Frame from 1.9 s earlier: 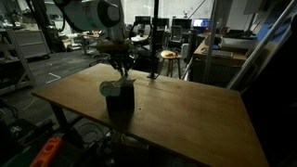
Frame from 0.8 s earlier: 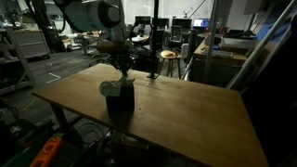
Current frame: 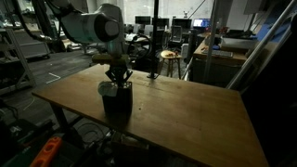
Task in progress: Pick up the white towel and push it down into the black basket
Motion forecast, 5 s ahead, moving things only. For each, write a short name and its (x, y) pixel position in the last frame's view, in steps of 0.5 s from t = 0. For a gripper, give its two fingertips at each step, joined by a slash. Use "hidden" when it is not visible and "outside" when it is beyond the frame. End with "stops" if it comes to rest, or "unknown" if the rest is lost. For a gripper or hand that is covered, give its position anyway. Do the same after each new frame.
white towel: (110, 90) (102, 90) (102, 88) (106, 86) (109, 86) stops
black basket: (118, 98) (111, 99) (110, 97) (114, 95) (118, 95) (120, 94) stops
gripper: (122, 89)/(121, 89) (114, 95)/(113, 94) (114, 94)/(113, 94) (121, 89)/(119, 89) (129, 87)/(118, 84) (133, 82)/(118, 79) (136, 72)/(121, 69) (124, 73)/(110, 70) (115, 71)/(101, 68) (115, 70)/(101, 69) (111, 70)/(98, 70)

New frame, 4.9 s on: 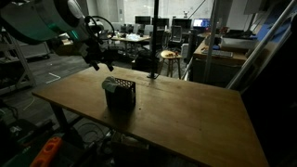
gripper: (112, 70)/(98, 70) (110, 71)/(97, 71) (108, 75)/(95, 75) (107, 78)/(93, 77) (111, 78)/(97, 79) (112, 80)/(98, 80) (111, 81)/(100, 82) (109, 82)/(105, 82) (108, 81)/(106, 82) stops

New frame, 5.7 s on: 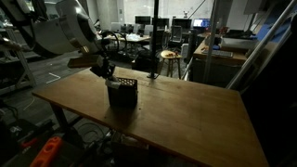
gripper: (111, 81)/(109, 82) (111, 81)/(108, 81) (112, 81)/(103, 81) (115, 79)/(100, 79) (115, 78)/(102, 79) (111, 79)/(107, 79) (110, 79)/(108, 79) (114, 78)/(113, 78) (118, 79)/(116, 79) (117, 82)/(116, 82) (116, 84)/(115, 84)

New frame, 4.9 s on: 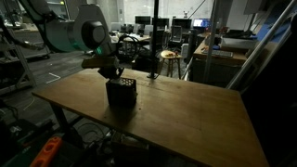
gripper: (117, 84)/(115, 84) (114, 87)/(112, 87) (116, 86)/(111, 86) (126, 78)/(112, 79) (130, 77)/(115, 78) (131, 78)/(116, 78) (127, 80)/(119, 80) (120, 82)/(119, 82) (117, 82)/(116, 83) (119, 83)/(113, 83) (123, 82)/(108, 82)

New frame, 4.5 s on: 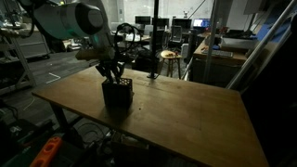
gripper: (119, 83)/(113, 83) (123, 81)/(108, 81) (124, 79)/(108, 79) (122, 81)/(111, 81) (121, 82)/(113, 81) (119, 81)/(117, 81) (119, 81)/(118, 81) (120, 82)/(118, 82) (118, 88)/(116, 88) stops

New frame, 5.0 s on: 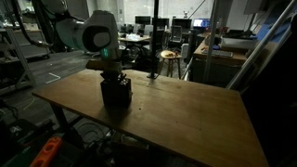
gripper: (116, 89)/(115, 89) (119, 88)/(118, 88) (123, 83)/(121, 82) (124, 79)/(122, 79) (116, 76)/(114, 76) (108, 76)/(107, 76) (107, 80)/(105, 80) (107, 82)/(105, 82) (111, 82)/(109, 82) (113, 81)/(111, 81) (116, 79)/(115, 79)

